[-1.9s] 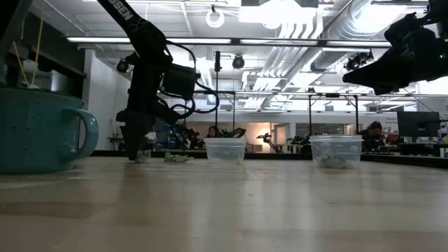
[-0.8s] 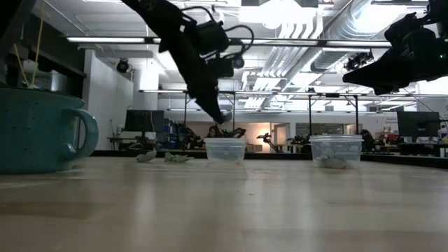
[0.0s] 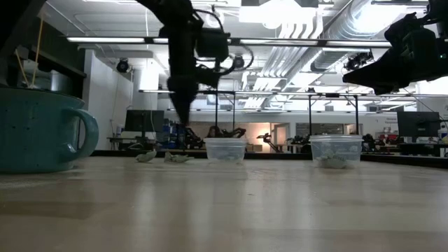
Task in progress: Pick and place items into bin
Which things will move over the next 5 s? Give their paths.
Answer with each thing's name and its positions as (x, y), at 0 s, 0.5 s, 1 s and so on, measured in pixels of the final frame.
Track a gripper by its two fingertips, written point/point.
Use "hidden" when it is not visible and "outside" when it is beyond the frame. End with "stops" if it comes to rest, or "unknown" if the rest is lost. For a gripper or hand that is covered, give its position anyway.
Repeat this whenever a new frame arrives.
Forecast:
pale green leaf piece: (146, 157) (146, 157) (149, 151) (165, 146) (195, 151) (224, 157) stops
pale green leaf piece: (172, 157) (172, 157) (172, 157) (172, 157) (172, 157) (172, 157) (173, 157) (173, 157) (180, 147) (218, 122) (220, 153)
robot's left gripper: (185, 124)/(184, 127) (148, 152)/(142, 158) (143, 161)/(139, 163) (197, 126)/(197, 127) (229, 119)/(230, 119) (183, 131)/(180, 133) (168, 149)/(164, 152) (171, 157)/(167, 162) (172, 146)/(172, 147) (213, 124)/(213, 125) (203, 122)/(202, 128)

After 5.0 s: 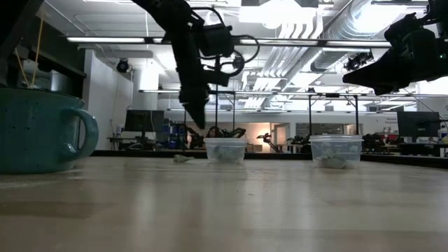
pale green leaf piece: (183, 159) (183, 159) (192, 144) (201, 129) (222, 146) (230, 153) stops
robot's left gripper: (203, 122)/(202, 128) (183, 150)/(186, 153) (180, 159)/(179, 161) (202, 128)/(202, 128) (223, 133)/(224, 134) (224, 101)/(225, 99) (160, 72)/(158, 69) (125, 60)/(124, 59) (105, 50)/(102, 48) stops
robot's right gripper: (344, 80)/(344, 81) (344, 80)/(344, 81) (344, 80)/(344, 81) (344, 80)/(343, 81) (344, 80)/(343, 81) (344, 81)/(344, 82) (344, 82)/(344, 82) (344, 81)/(344, 81) (351, 61)/(351, 61) (363, 54)/(362, 54) (363, 54)/(363, 55)

